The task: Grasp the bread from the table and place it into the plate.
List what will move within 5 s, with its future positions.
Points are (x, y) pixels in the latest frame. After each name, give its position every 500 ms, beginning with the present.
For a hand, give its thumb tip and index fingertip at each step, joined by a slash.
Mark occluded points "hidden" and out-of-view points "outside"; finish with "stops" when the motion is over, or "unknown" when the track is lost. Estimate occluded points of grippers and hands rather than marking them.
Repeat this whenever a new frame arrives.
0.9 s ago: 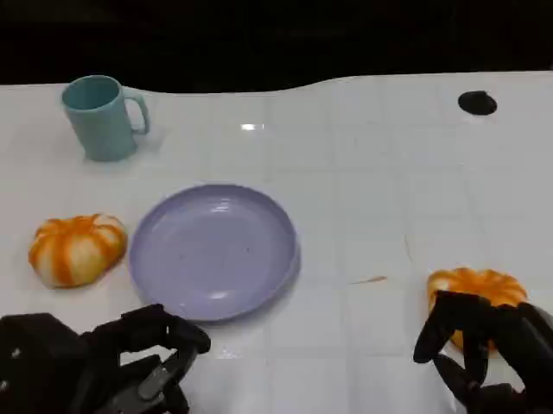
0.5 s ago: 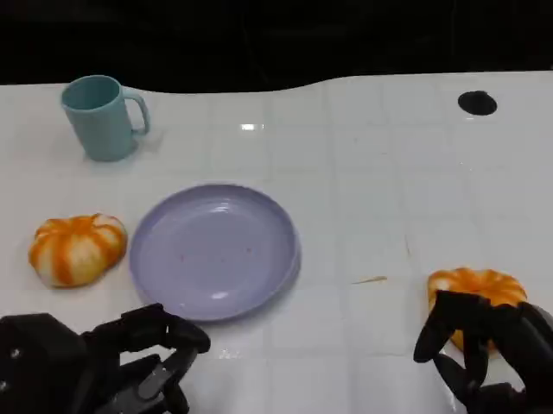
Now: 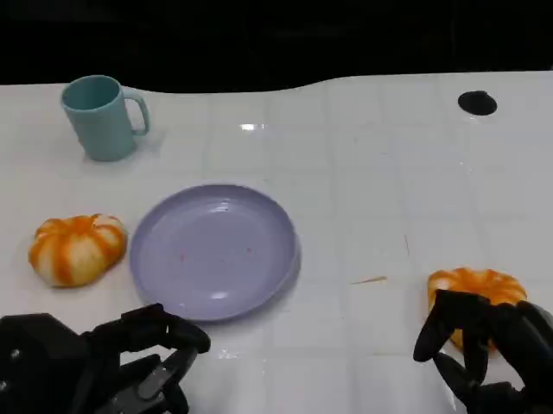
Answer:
orange striped bread roll: (477, 309) (477, 309) (477, 309) (477, 309) (477, 309) (474, 304) (470, 295) (473, 290) (474, 280) (452, 255) (368, 244)
right robot hand: (435, 354)/(417, 358) (429, 354)/(407, 345) (443, 363)/(404, 305) (477, 372)/(422, 275) (484, 368)/(429, 271) (480, 355)/(430, 271) (467, 338)/(429, 272) (461, 329)/(433, 279) (461, 325)/(437, 281) (438, 299)/(414, 258) (353, 285)/(332, 241)

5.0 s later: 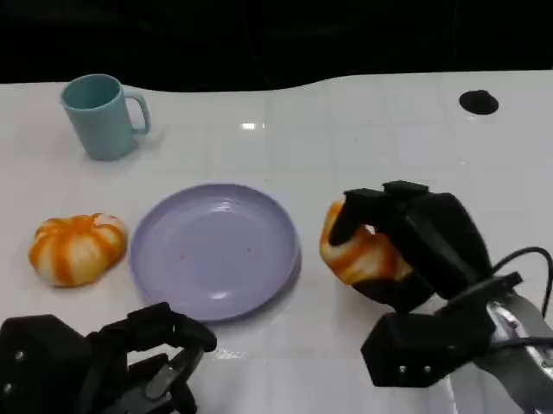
orange striped bread roll: (368, 244) (314, 236) (259, 229) (233, 230) (218, 258) (225, 268) stops
left robot hand: (200, 348)/(213, 348) (202, 352)/(216, 351) (205, 357)/(219, 356) (211, 359)/(225, 357) (214, 362)/(228, 359) (215, 362)/(230, 361) (214, 362)/(229, 361) (214, 362)/(228, 361) (215, 361)/(229, 359) (214, 359)/(229, 356) (210, 355)/(224, 353)
right robot hand: (353, 285)/(332, 241) (301, 276)/(279, 232) (247, 267)/(225, 223) (227, 259)/(199, 208) (230, 253)/(202, 187) (230, 253)/(208, 191) (257, 278)/(236, 235) (309, 303)/(288, 284) (382, 328)/(363, 330) (426, 353)/(406, 357) (432, 359)/(413, 361)

